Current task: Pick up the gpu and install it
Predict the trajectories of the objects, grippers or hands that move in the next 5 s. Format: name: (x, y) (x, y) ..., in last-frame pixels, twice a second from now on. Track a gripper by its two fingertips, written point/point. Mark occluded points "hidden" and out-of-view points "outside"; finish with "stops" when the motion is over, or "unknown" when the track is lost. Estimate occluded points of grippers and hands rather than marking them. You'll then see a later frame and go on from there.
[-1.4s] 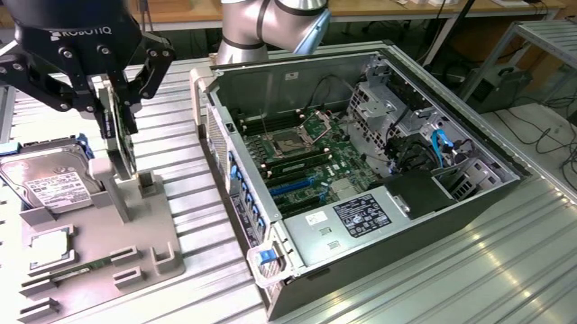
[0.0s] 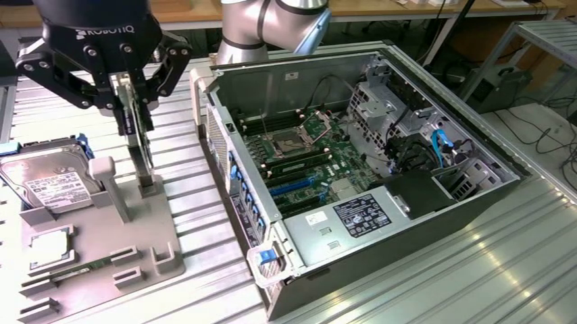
graphics card with black fan: (134, 126) (143, 124) (152, 123) (161, 121) (169, 119) (179, 117) (188, 115) (198, 113) (207, 112) (216, 110) (225, 108)
gripper: (148, 126)/(130, 129) (155, 125)/(137, 128) (163, 123)/(146, 127) (170, 122)/(153, 125) (179, 120)/(162, 124) (188, 119)/(171, 122) (197, 117)/(181, 120) (206, 115)/(190, 119) (212, 114)/(197, 117) (220, 113)/(205, 116) (228, 111)/(214, 114)

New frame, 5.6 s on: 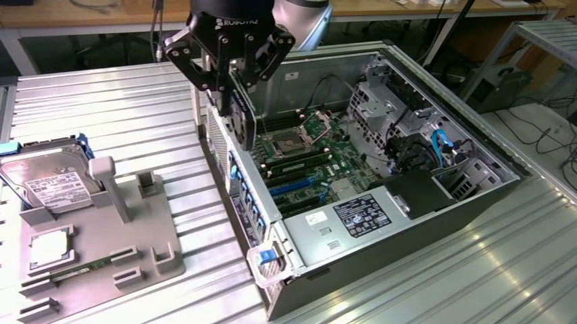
graphics card with black fan: (236, 105) (246, 103) (256, 101) (265, 99) (274, 97) (281, 95) (289, 93) (302, 90) (316, 87) (331, 83) (339, 81)
gripper: (239, 108)/(225, 111) (250, 106)/(236, 109) (259, 104)/(246, 106) (268, 102)/(255, 104) (275, 100)/(262, 103) (282, 99)/(269, 101) (289, 97)/(277, 100) (300, 95)/(289, 97) (315, 92)/(304, 94) (328, 90)/(318, 92) (339, 88)/(329, 90)

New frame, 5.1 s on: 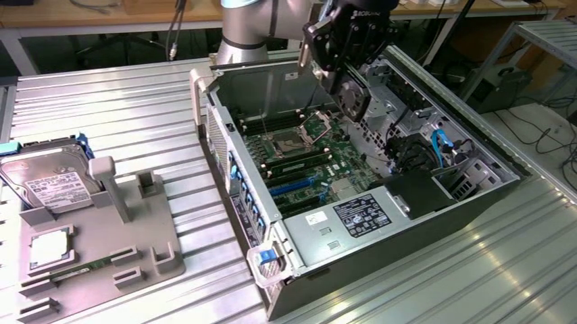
graphics card with black fan: (341, 80) (352, 78) (358, 76) stops
gripper: (341, 87)/(331, 89) (352, 85)/(342, 87) (363, 84)/(353, 85) stops

